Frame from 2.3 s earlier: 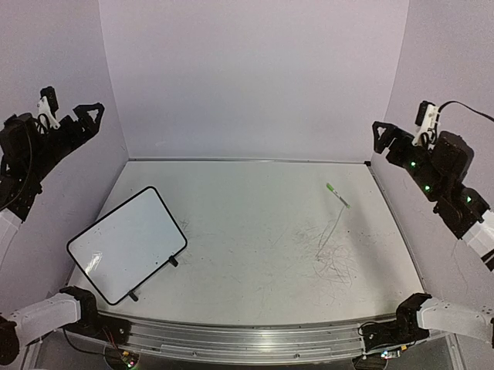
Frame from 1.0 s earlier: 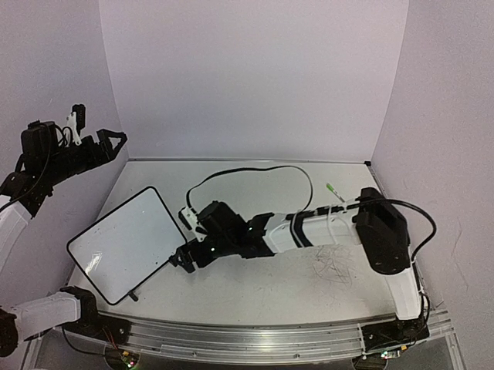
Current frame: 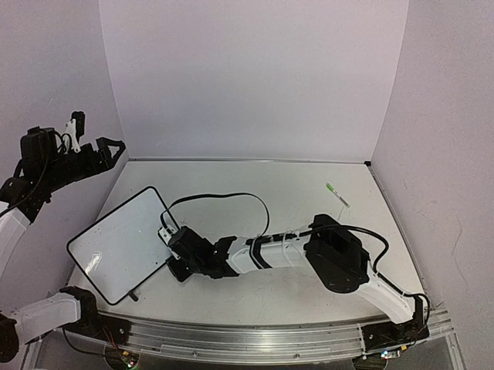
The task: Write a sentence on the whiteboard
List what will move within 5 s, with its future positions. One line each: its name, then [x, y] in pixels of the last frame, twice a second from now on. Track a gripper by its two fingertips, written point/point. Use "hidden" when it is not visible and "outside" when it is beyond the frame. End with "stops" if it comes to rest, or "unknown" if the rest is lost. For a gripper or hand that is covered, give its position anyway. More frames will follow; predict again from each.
black-framed whiteboard: [127, 244] [130, 243] [139, 241] [189, 232] [258, 209] [272, 214] [286, 218] [289, 221] stops
left gripper: [125, 146]/[123, 143] [125, 148]/[123, 145] [125, 150]/[123, 147] [128, 151]/[125, 148] [132, 154]/[130, 150] [136, 156]/[134, 153] [140, 158]/[137, 155] [165, 179]/[163, 176] [195, 205]/[194, 202] [213, 221]/[212, 216] [230, 237]/[230, 231]
right gripper: [171, 267]/[168, 260] [175, 267]/[173, 261] [184, 266]/[183, 261] [230, 262]/[231, 257] [289, 252]/[291, 247] [300, 256]/[303, 251] [311, 259]/[314, 256] [312, 264]/[314, 252] [311, 264]/[312, 244] [325, 242]/[326, 221] [340, 219]/[341, 199]

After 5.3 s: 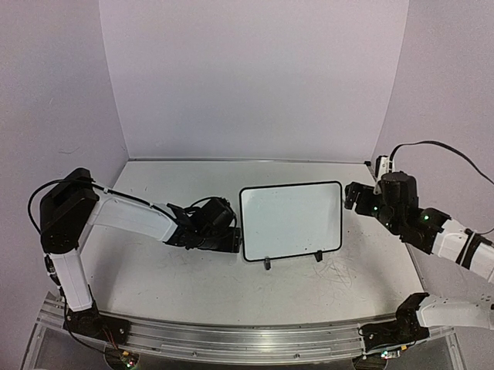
white marker: [338, 196] [338, 196] [338, 196] [338, 195] [339, 192] [358, 152] [322, 168] [272, 215] [258, 231] [253, 231] [248, 228]
green marker cap: hidden hidden hidden hidden hidden [369, 103] [314, 150] [257, 201] [242, 217] [240, 217] [230, 212]
left gripper: [239, 246]/[239, 239] [223, 231]/[223, 226] [215, 221]/[215, 217] [214, 215]/[214, 211] [213, 208]/[213, 205] [214, 203]/[213, 200] [229, 202]/[229, 198] [242, 207]/[242, 202] [243, 216]/[243, 210] [245, 217]/[245, 211] [236, 210]/[235, 206]
right gripper: [347, 207]/[348, 187] [349, 190]/[353, 173] [345, 187]/[349, 171] [337, 195]/[338, 182] [336, 190]/[339, 187] [356, 151]/[358, 151] [320, 169]/[322, 168] [269, 217]/[271, 213] [255, 231]/[257, 228] [250, 232]/[252, 228] [245, 229]/[247, 225]

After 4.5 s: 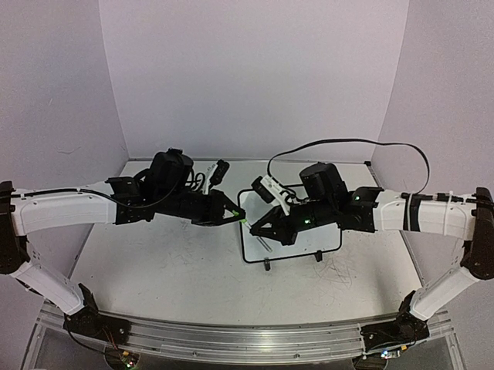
white marker: [253, 231] [248, 228] [263, 248] [270, 233] [270, 232] [269, 232] [268, 235] [260, 248] [252, 253] [252, 254] [251, 243]
green marker cap: [240, 217] [230, 212] [199, 190] [190, 224] hidden hidden [185, 251] stops
left gripper: [245, 217]/[245, 211] [236, 210]/[235, 206] [204, 189]/[203, 185] [192, 225]/[191, 221] [191, 241]/[190, 238] [195, 230]/[194, 227] [204, 207]/[203, 203] [233, 218]/[233, 213] [248, 240]/[248, 235] [247, 244]/[247, 240] [246, 235]/[246, 231]
right gripper: [250, 232]/[252, 228] [245, 229]/[247, 225] [258, 248]/[260, 244] [265, 233]/[268, 229] [265, 232]/[267, 228] [264, 233]/[267, 229] [264, 235]/[266, 232] [256, 249]/[259, 246] [249, 255]/[252, 251] [249, 256]/[252, 252] [249, 253]/[263, 235]

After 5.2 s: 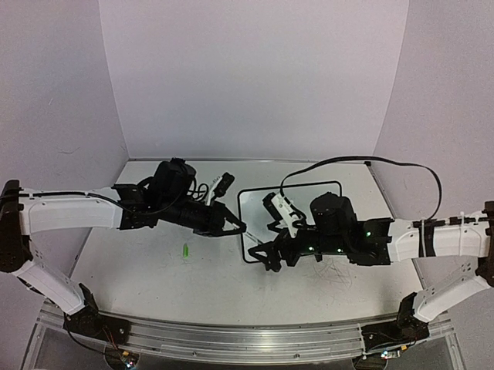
white marker: [250, 237] [249, 206] [247, 173] [245, 162] [244, 165] [242, 167] [240, 170] [239, 171] [241, 172] [285, 186] [318, 191]
left gripper: [245, 230]/[245, 226] [238, 201]/[238, 197] [230, 170]/[229, 166] [227, 160]/[226, 156] [226, 163]/[226, 159] [226, 164]/[225, 160] [225, 167]/[224, 163] [225, 168]/[224, 164] [224, 169]/[224, 164] [222, 181]/[224, 174] [234, 192]/[232, 188]
right gripper: [249, 251]/[269, 226] [253, 211]/[261, 197] [259, 167]/[253, 167] [247, 154]/[243, 158] [237, 161]/[237, 164] [234, 165]/[234, 166] [233, 169]/[233, 168] [232, 171]/[233, 169] [234, 171]/[236, 170] [282, 187]/[283, 184] [314, 193]/[316, 190]

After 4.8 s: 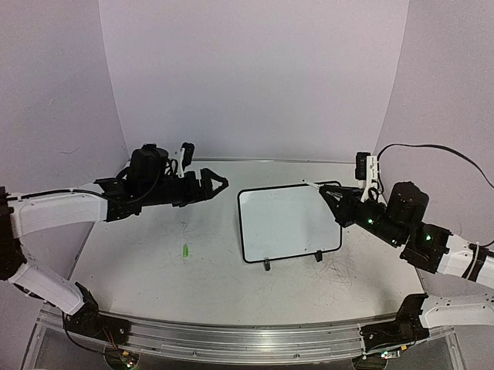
white marker: [322, 189] [309, 196] [289, 208] [281, 217] [274, 225] [272, 224] [276, 217] [268, 220] [263, 220] stops
left gripper: [228, 185]/[226, 180] [245, 207]/[243, 203] stops
right gripper: [319, 190]/[321, 187] [305, 197]/[307, 194] [283, 210]/[286, 206] [276, 218]/[279, 214] [268, 226]/[271, 222] [267, 226]/[270, 222] [270, 219]/[273, 215] [262, 220]/[265, 217] [258, 221]/[261, 217] stops

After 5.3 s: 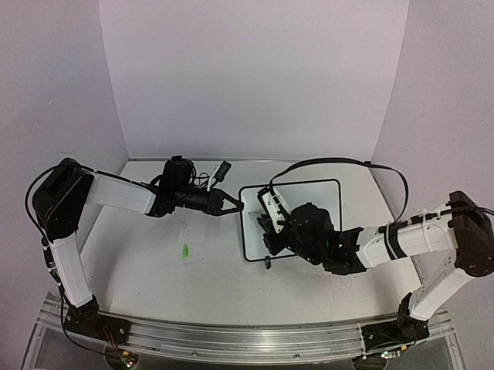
white marker: [262, 218] [263, 217] [261, 217] [259, 217] [256, 219] [255, 220] [258, 220] [261, 221] [262, 223] [262, 226] [260, 228]
right gripper: [257, 219]/[261, 216] [258, 218]/[261, 215] [256, 217]/[260, 214] [253, 217]/[257, 214] [252, 220]/[255, 216] [251, 220]/[255, 217] [253, 221]/[257, 218] [256, 222]/[260, 219] [258, 224]/[262, 221] [257, 227]/[261, 224] [255, 229]/[259, 226]

